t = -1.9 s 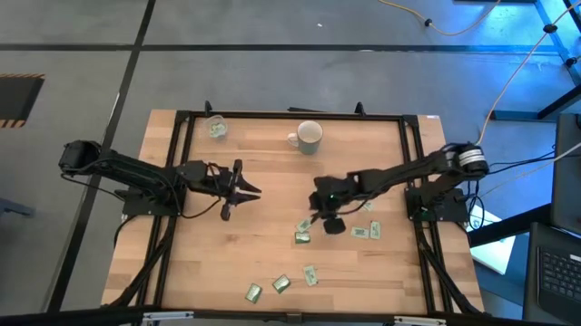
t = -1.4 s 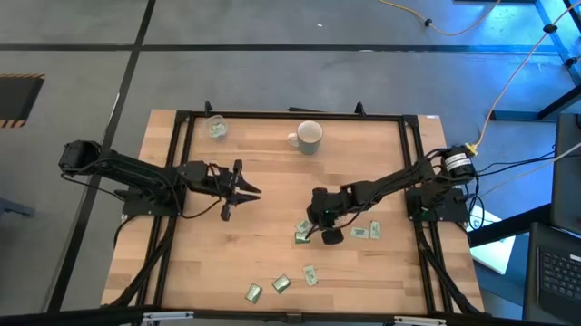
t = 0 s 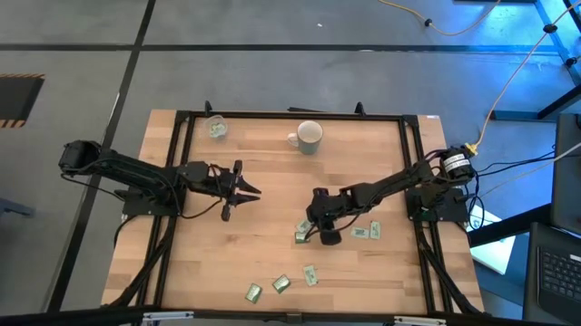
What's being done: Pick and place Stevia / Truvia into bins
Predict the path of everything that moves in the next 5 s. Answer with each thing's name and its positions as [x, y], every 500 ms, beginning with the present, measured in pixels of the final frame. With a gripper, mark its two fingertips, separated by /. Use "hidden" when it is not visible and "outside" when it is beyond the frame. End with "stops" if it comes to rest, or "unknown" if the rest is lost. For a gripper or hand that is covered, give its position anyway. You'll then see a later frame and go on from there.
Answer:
green sweetener packet: [305, 225] [304, 226] [299, 213] [287, 192] [275, 180] [273, 183] [271, 184] [270, 184] [269, 185] [267, 182] [261, 172]
robot's left gripper: [262, 193]/[261, 198] [262, 193]/[261, 198] [262, 194]/[261, 199] [264, 180]/[265, 182] [264, 178]/[265, 181] [263, 177]/[265, 181] [264, 180]/[265, 184] [265, 185]/[265, 186] [265, 185]/[265, 188] [265, 185]/[265, 186] [258, 168]/[258, 168]
robot's right gripper: [311, 226]/[310, 219] [311, 227]/[310, 221] [310, 222]/[310, 221] [286, 185]/[286, 185] [282, 179]/[282, 179] [278, 181]/[278, 181] [275, 182]/[275, 182] [276, 182]/[276, 182] [275, 181]/[275, 181] [275, 184]/[275, 183] [304, 180]/[304, 174]

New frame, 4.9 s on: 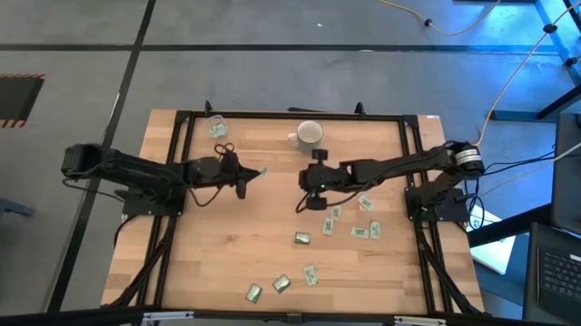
green sweetener packet: [261, 172] hidden hidden hidden hidden hidden hidden hidden [217, 130] stops
robot's left gripper: [260, 172]/[260, 172] [233, 135]/[233, 135] [215, 122]/[216, 122] [212, 127]/[212, 127] [211, 128]/[213, 130] [219, 119]/[224, 122] [262, 152]/[264, 156] [264, 177]/[264, 182] stops
robot's right gripper: [301, 179]/[302, 173] [306, 172]/[307, 166] [306, 172]/[307, 166] [306, 172]/[307, 166] [306, 172]/[307, 166] [306, 172]/[307, 166] [304, 190]/[304, 183] [306, 227]/[304, 221] [305, 243]/[303, 237] [306, 239]/[305, 235] [305, 237]/[305, 237]

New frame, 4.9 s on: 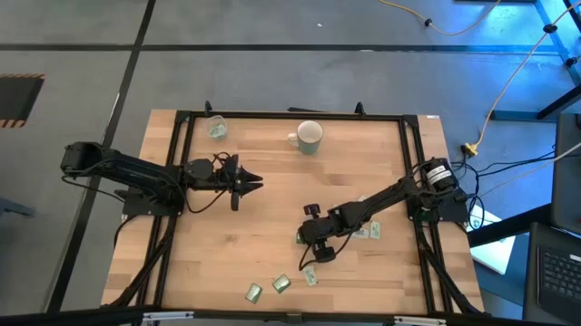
green sweetener packet: [303, 238] [288, 212] [275, 190] [268, 185] [265, 184] [266, 183] [263, 173] hidden hidden hidden hidden
robot's left gripper: [263, 179]/[264, 184] [263, 180]/[264, 184] [263, 179]/[264, 183] [263, 177]/[264, 180] [263, 180]/[264, 182] [264, 181]/[264, 182] [263, 174]/[263, 174] [235, 134]/[235, 134] [213, 121]/[213, 121] [210, 125]/[210, 125] [215, 127]/[215, 128]
robot's right gripper: [306, 237]/[305, 237] [294, 214]/[294, 213] [276, 187]/[276, 187] [269, 182]/[269, 182] [267, 181]/[267, 181] [268, 182]/[268, 181] [295, 188]/[296, 181] [303, 184]/[304, 178] stops

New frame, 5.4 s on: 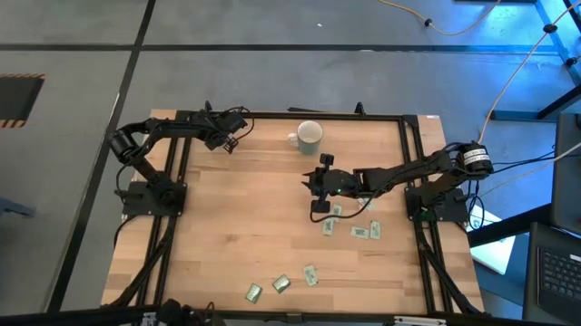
green sweetener packet: [336, 213] [336, 213] [336, 213] hidden hidden hidden hidden hidden hidden hidden [276, 171]
robot's left gripper: [214, 127]/[216, 128] [222, 118]/[226, 121] [265, 146]/[267, 150] [272, 184]/[272, 189] [272, 191]/[272, 196] [272, 191]/[271, 196] [271, 189]/[271, 193] [271, 189]/[271, 193] [270, 176]/[272, 180] stops
robot's right gripper: [302, 182]/[303, 176] [303, 183]/[304, 176] [315, 192]/[316, 186] [341, 198]/[344, 193] [338, 205]/[341, 201] [339, 210]/[341, 207] [339, 213]/[341, 210] [338, 203]/[339, 203] [307, 177]/[307, 177] [283, 169]/[283, 169] [277, 167]/[277, 167]

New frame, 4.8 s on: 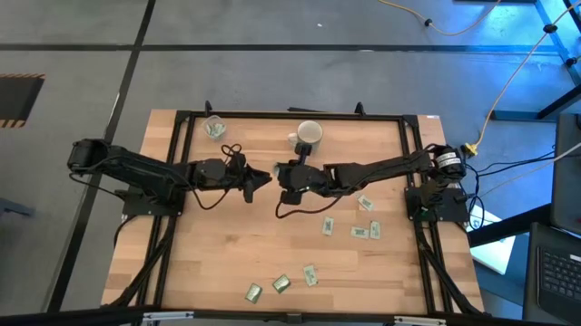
green sweetener packet: [277, 170] [274, 173] [273, 173] [273, 173] hidden hidden hidden hidden hidden hidden [215, 129]
robot's left gripper: [270, 175]/[272, 178] [271, 173]/[272, 177] [271, 173]/[272, 176] [271, 174]/[271, 174] [256, 161]/[256, 161] [217, 125]/[217, 125] [212, 125]/[212, 125] [213, 126]/[214, 127] [215, 122]/[219, 125] [247, 137]/[250, 139] [259, 168]/[260, 172]
robot's right gripper: [279, 165]/[279, 165] [275, 170]/[275, 170] [274, 171]/[274, 171] [277, 175]/[277, 172] [293, 180]/[295, 173] [292, 177]/[294, 171] [292, 177]/[294, 171] [292, 178]/[294, 171] [294, 178]/[295, 172] [324, 195]/[326, 189] [357, 198]/[361, 193]

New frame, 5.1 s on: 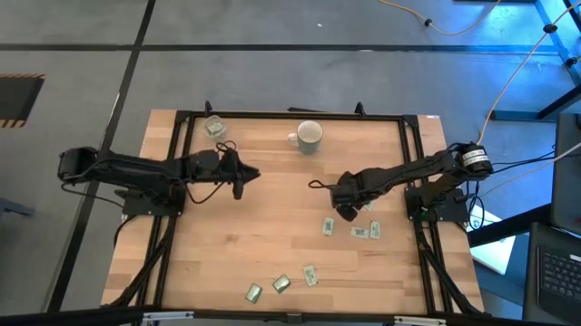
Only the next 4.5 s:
green sweetener packet: [365, 203] [368, 204] [369, 202] hidden hidden hidden hidden hidden [286, 200] [282, 183]
robot's left gripper: [260, 171]/[261, 174] [260, 175]/[261, 178] [260, 175]/[261, 178] [260, 172]/[261, 175] [260, 173]/[261, 176] [270, 185]/[269, 192] [290, 197]/[287, 206] [293, 200]/[290, 208] [292, 203]/[292, 204] [293, 196]/[293, 196]
robot's right gripper: [357, 199]/[361, 194] [362, 202]/[366, 198] [361, 204]/[365, 200] [362, 199]/[362, 199] [308, 203]/[308, 203] [287, 201]/[287, 201] [287, 201]/[287, 201] [287, 201]/[287, 201] [288, 202]/[287, 201] [301, 195]/[299, 188]

